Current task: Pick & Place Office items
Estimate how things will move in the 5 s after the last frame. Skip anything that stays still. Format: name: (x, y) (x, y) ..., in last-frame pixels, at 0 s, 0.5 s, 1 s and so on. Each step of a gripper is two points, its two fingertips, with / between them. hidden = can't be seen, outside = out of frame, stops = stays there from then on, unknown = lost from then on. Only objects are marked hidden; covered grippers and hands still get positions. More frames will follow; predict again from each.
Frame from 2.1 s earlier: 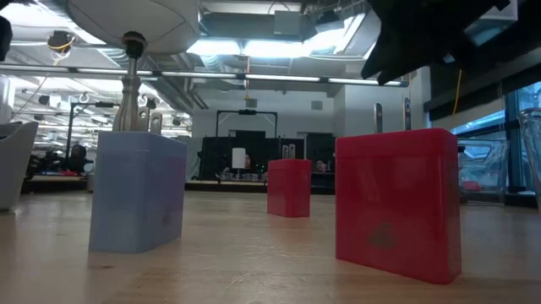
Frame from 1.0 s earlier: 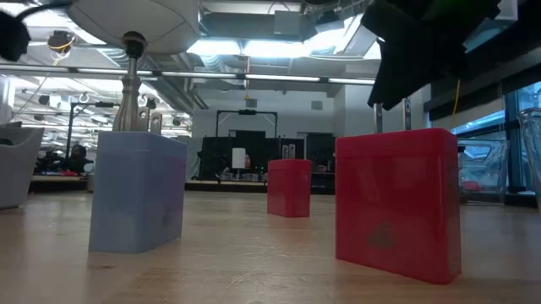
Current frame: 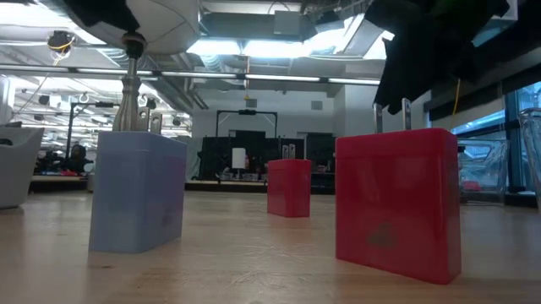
light blue wall charger: (138, 189) (138, 189) (138, 189) (138, 189) (138, 189) (138, 189) (136, 189) (134, 189) (132, 188) (153, 146) (141, 68)
robot's left gripper: (136, 29)/outside (170, 100)/(187, 68) (173, 125)/(199, 82) (162, 53)/outside (143, 7)/outside (181, 85)/(97, 103) (184, 111)/(105, 133) (183, 151)/(113, 175) (182, 161)/(117, 182) (173, 160)/(135, 171) (165, 38)/(143, 35)
robot's right gripper: (375, 109)/(390, 113) (376, 110)/(389, 113) (379, 109)/(392, 113) (390, 102)/(403, 109) (392, 100)/(404, 107) (392, 100)/(404, 108) (386, 95)/(398, 102) stops

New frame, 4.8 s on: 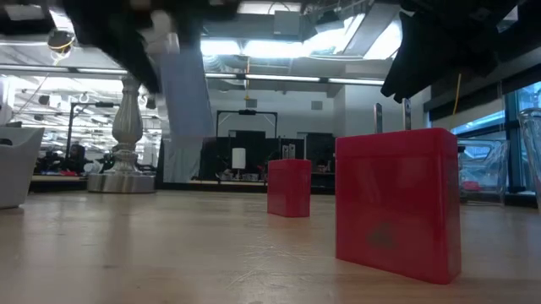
light blue wall charger: (185, 91) (90, 41) (7, 79) hidden hidden hidden hidden hidden hidden hidden hidden
robot's left gripper: (196, 88)/(165, 96) (100, 39)/(87, 33) outside outside outside outside outside outside (45, 73)/(40, 78) (156, 65)/(142, 61) (211, 88)/(194, 85)
robot's right gripper: (384, 95)/(397, 102) (385, 95)/(396, 101) (382, 93)/(393, 98) (379, 91)/(391, 96) (379, 91)/(391, 96) (378, 89)/(389, 94) (378, 89)/(390, 94) (378, 89)/(390, 94) (363, 82)/(377, 90) (349, 75)/(370, 91) (352, 75)/(375, 96)

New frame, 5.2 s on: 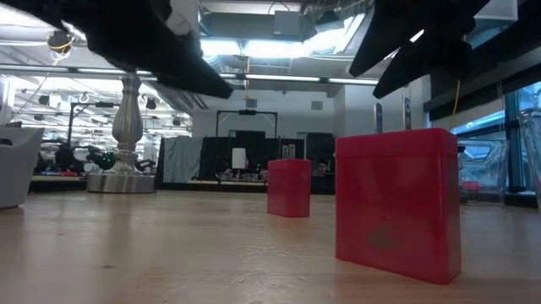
red wall charger: (289, 187) (289, 187) (289, 187) (289, 187) (285, 187) (278, 187) (278, 172) (201, 130) (96, 87) hidden hidden
robot's left gripper: (226, 93)/(210, 81) (247, 114)/(234, 115) (259, 114)/(239, 112) (294, 133)/(274, 134) (305, 155)/(281, 158) (293, 171)/(268, 174) (285, 174)/(275, 171) (249, 113)/(241, 107) (88, 76)/(76, 61) outside outside
robot's right gripper: (353, 75)/(375, 97) (349, 79)/(371, 97) (338, 89)/(361, 103) (335, 89)/(359, 104) (336, 90)/(359, 104) (336, 90)/(359, 104) (336, 90)/(359, 104) (337, 89)/(359, 104) (338, 91)/(359, 103) (344, 106)/(366, 117) (336, 99)/(359, 113)

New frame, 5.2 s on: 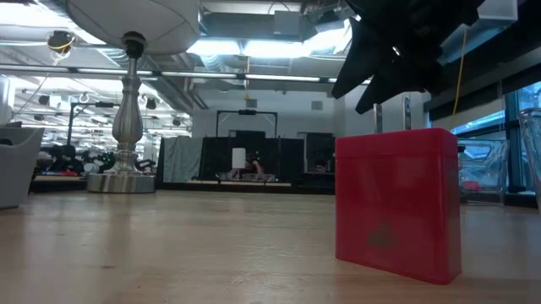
robot's left gripper: outside outside outside (94, 24)/(77, 4) (119, 39)/(108, 23) (120, 39)/(109, 25) (120, 39)/(109, 25) (119, 40)/(107, 28) (117, 42)/(103, 30) (116, 44)/(101, 34) (115, 47)/(101, 38)
robot's right gripper: (334, 97)/(357, 112) (334, 97)/(357, 112) (328, 91)/(352, 110) (318, 4)/(331, 56) outside outside outside/(367, 10) outside/(384, 64) (366, 26)/(382, 103) (384, 105)/(387, 149) (379, 129)/(383, 158)

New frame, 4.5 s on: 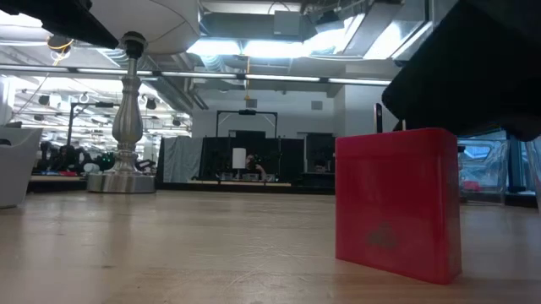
red wall charger: (399, 201) (399, 201) (399, 200) (347, 187) (219, 158) (189, 152) (191, 171) (192, 181) stops
robot's left gripper: (116, 44)/(101, 34) (115, 47)/(101, 38) (115, 47)/(101, 38) (117, 46)/(103, 38) (128, 36)/(121, 29) (130, 33)/(124, 28) (133, 33)/(127, 28) (136, 36)/(132, 31) (153, 79)/(147, 70) (193, 128)/(175, 127) (199, 143)/(182, 137)
robot's right gripper: (384, 105)/(387, 149) (379, 129)/(383, 158) (381, 172)/(386, 184) (379, 172)/(382, 179) (220, 160)/(235, 167) (184, 137)/(196, 141) (185, 165)/(196, 168) (181, 159)/(200, 164) (227, 64)/(244, 82) (311, 119)/(319, 116) (368, 127)/(373, 133)

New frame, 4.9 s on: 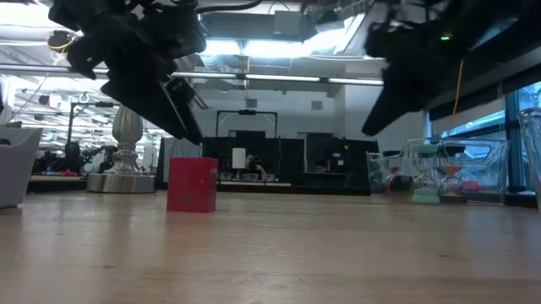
red wall charger: (192, 183) (192, 183) (192, 183) (193, 183) (192, 138) (42, 46) hidden hidden hidden hidden hidden
robot's left gripper: (200, 142)/(185, 138) (199, 158)/(182, 156) (202, 173)/(185, 176) (199, 173)/(189, 174) (202, 143)/(198, 139) (70, 46)/(52, 22) outside outside outside outside outside
robot's right gripper: (362, 134)/(368, 135) (394, 113)/(393, 128) (408, 116)/(405, 130) (410, 110)/(406, 127) (416, 114)/(407, 128) stops

